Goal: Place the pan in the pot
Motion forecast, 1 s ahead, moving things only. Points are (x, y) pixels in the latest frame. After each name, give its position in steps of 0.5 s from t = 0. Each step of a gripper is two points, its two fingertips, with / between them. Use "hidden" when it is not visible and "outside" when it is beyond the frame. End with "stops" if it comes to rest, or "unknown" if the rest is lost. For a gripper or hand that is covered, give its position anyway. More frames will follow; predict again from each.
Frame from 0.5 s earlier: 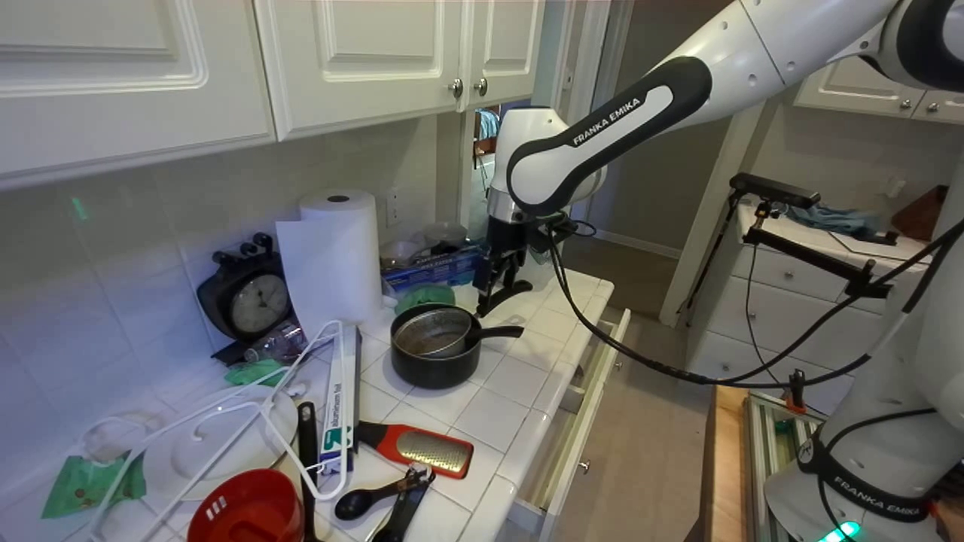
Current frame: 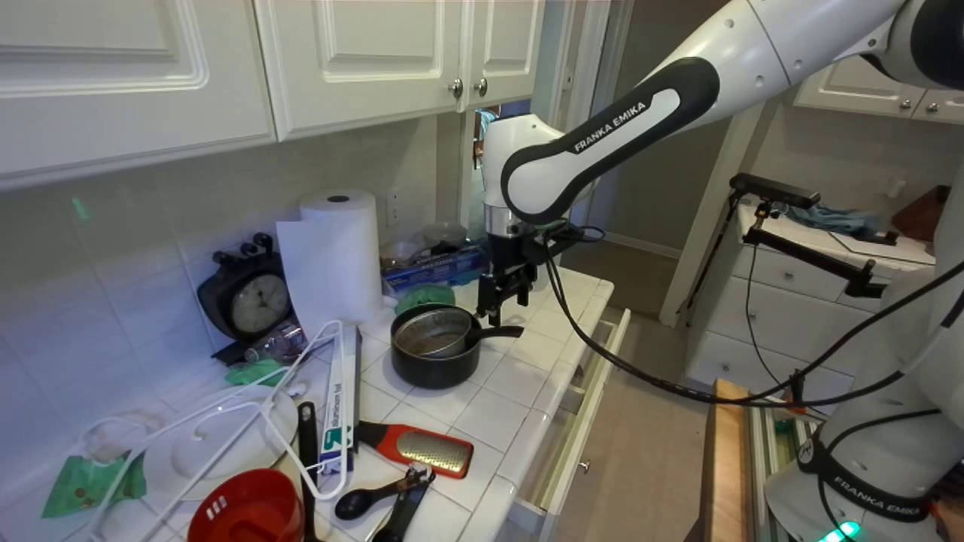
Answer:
gripper: (523, 304)/(497, 323) (505, 293)/(473, 311) (507, 263)/(472, 281)

